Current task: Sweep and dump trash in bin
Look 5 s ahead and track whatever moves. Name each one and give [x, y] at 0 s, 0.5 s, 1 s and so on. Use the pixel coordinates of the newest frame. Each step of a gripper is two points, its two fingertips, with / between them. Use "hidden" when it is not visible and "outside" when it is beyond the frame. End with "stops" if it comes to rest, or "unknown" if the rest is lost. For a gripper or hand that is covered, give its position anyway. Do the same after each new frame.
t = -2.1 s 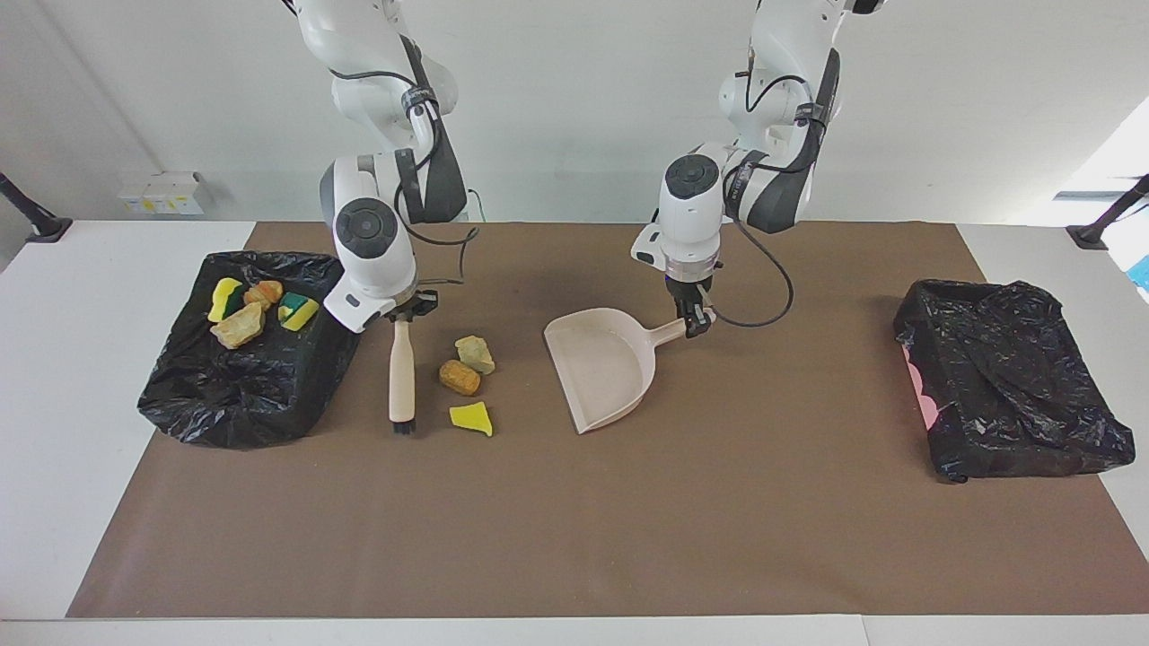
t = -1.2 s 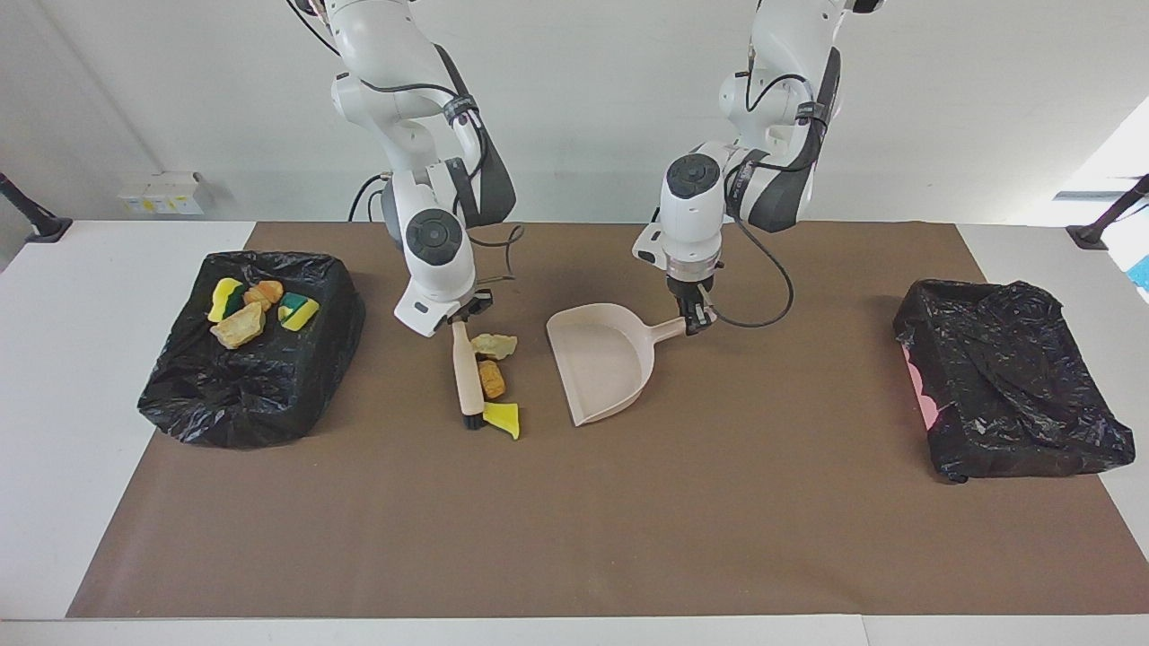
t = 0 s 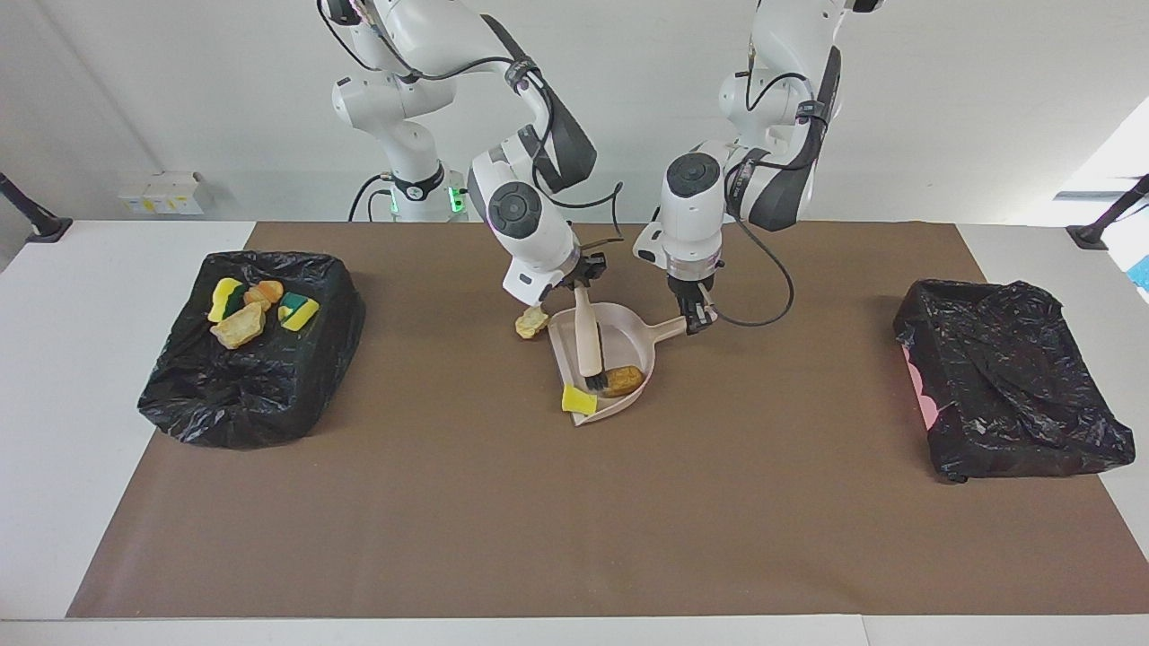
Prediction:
beige hand brush with black bristles: [587, 334] [516, 327] [495, 298] [519, 293] [573, 292] [571, 286] [532, 279] [530, 278] [573, 271] [613, 270] [628, 273]
pale pink dustpan: [609, 361] [609, 360] [614, 351] [616, 346] [618, 345] [620, 343] [640, 340] [700, 335] [806, 324] [927, 316] [1026, 303]
yellow sponge piece: [578, 400] [583, 397] [581, 388] [580, 381] [582, 379] [583, 378] [601, 376] [663, 371] [783, 362] [936, 355] [1045, 336]
brown nugget: [621, 380] [621, 380] [619, 374] [618, 369] [619, 366] [621, 366] [641, 365] [704, 360] [823, 348] [963, 334] [1069, 315]
pale yellow bread scrap: [531, 321] [533, 318] [533, 321] [552, 321] [603, 321] [613, 324] [630, 319] [690, 313] [790, 300] [898, 291] [991, 277]
robot's left gripper: [686, 320]/[692, 332] [686, 320]/[692, 332] [694, 322]/[698, 335] [695, 320]/[698, 333] [696, 318]/[699, 331] [698, 319]/[700, 332] [712, 323]/[715, 336] [785, 313]/[789, 326] [909, 289]/[919, 303] [1053, 250]/[1072, 260] [1140, 225]/outside
robot's right gripper: [572, 286]/[585, 283] [514, 274]/[527, 274] [503, 247]/[515, 249] [524, 249]/[535, 251] [584, 242]/[596, 241] [571, 239]/[583, 238] [517, 228]/[530, 227] [513, 227]/[526, 226] [568, 223]/[581, 223] [615, 236]/[627, 236] [614, 239]/[637, 239]

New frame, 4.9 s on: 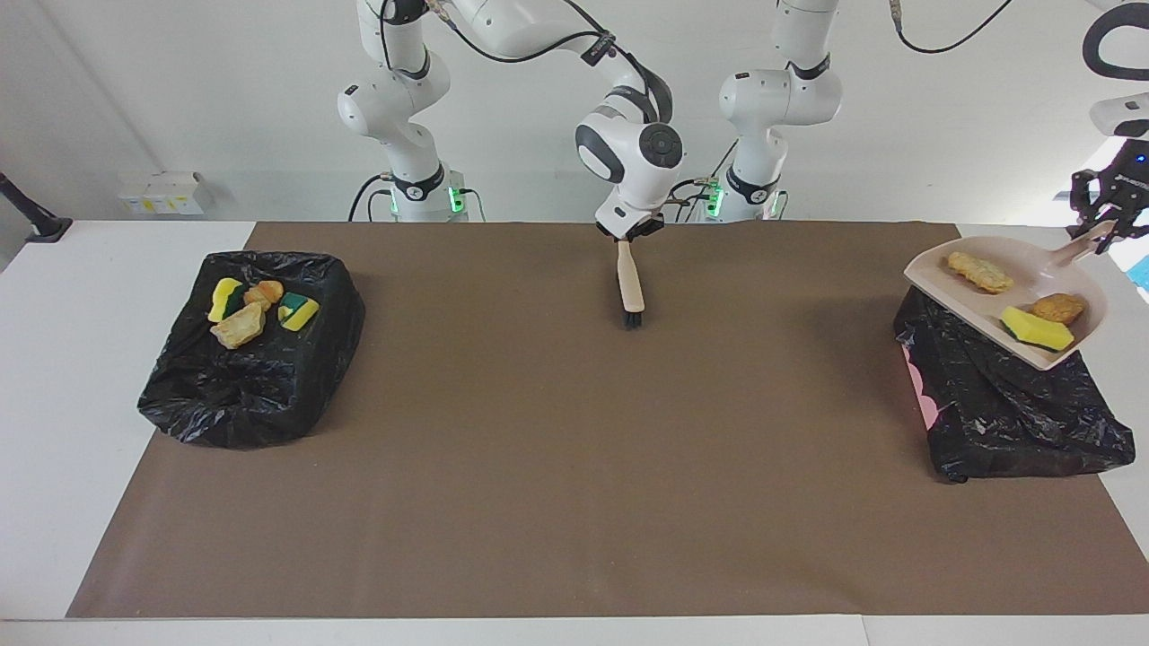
pale pink dustpan: [1011, 298] [1073, 317] [1087, 316] [1061, 328] [1036, 340] [956, 379] [863, 408] [781, 426] [714, 441] [647, 456] [625, 461]
yellow sponge piece: [1036, 330] [1069, 356] [1025, 375] hidden hidden [1040, 373] stops
brown nugget: [1057, 310] [1099, 331] [1045, 343] hidden hidden [1007, 341] stops
pale yellow bread scrap: [978, 271] [1026, 296] [1000, 314] hidden hidden [991, 321] stops
robot's left gripper: [1121, 225]/[1141, 235] outside outside outside outside [986, 303]/[1007, 313] [843, 321]/[862, 329] [700, 342]/[718, 346] [631, 365]/[648, 367] [616, 374]/[633, 375] [608, 374]/[648, 375]
robot's right gripper: [616, 240]/[632, 240] [609, 234]/[652, 234] [572, 226]/[622, 223] [490, 231]/[545, 218] [389, 240]/[451, 232] [297, 257]/[364, 252] [252, 253]/[315, 256] stops

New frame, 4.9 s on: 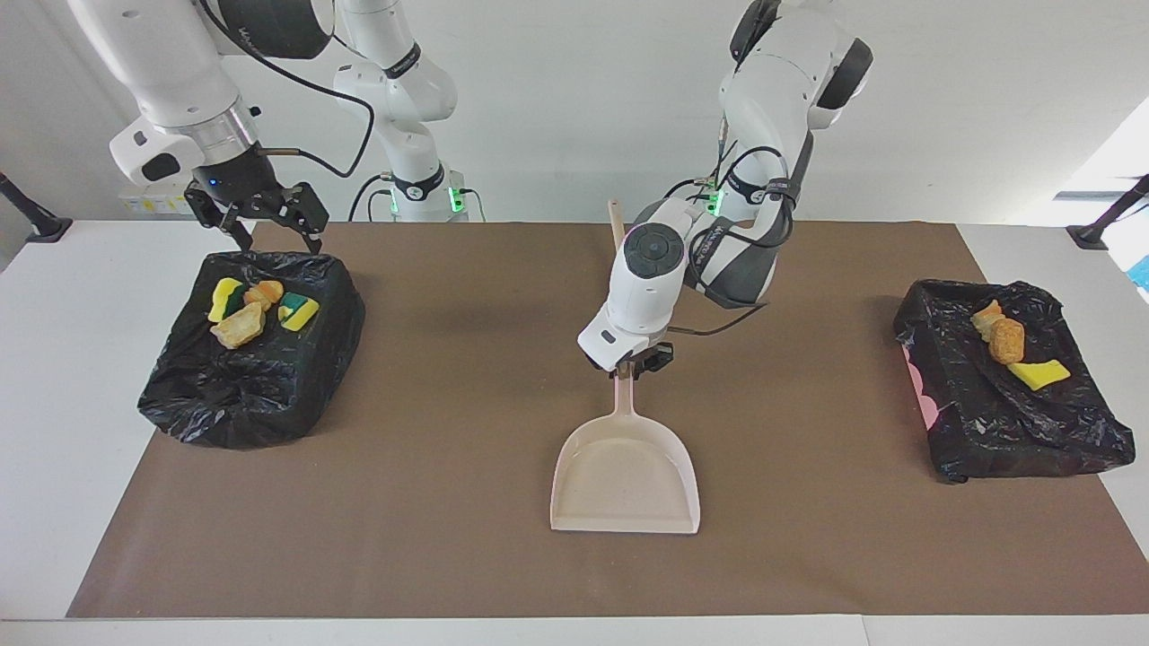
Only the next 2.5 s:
robot's left gripper: [610, 374]/[641, 376] [653, 365]/[708, 365] [772, 313]/[835, 314] [855, 224]/[922, 229] [873, 210]/[941, 214] [872, 193]/[941, 198]

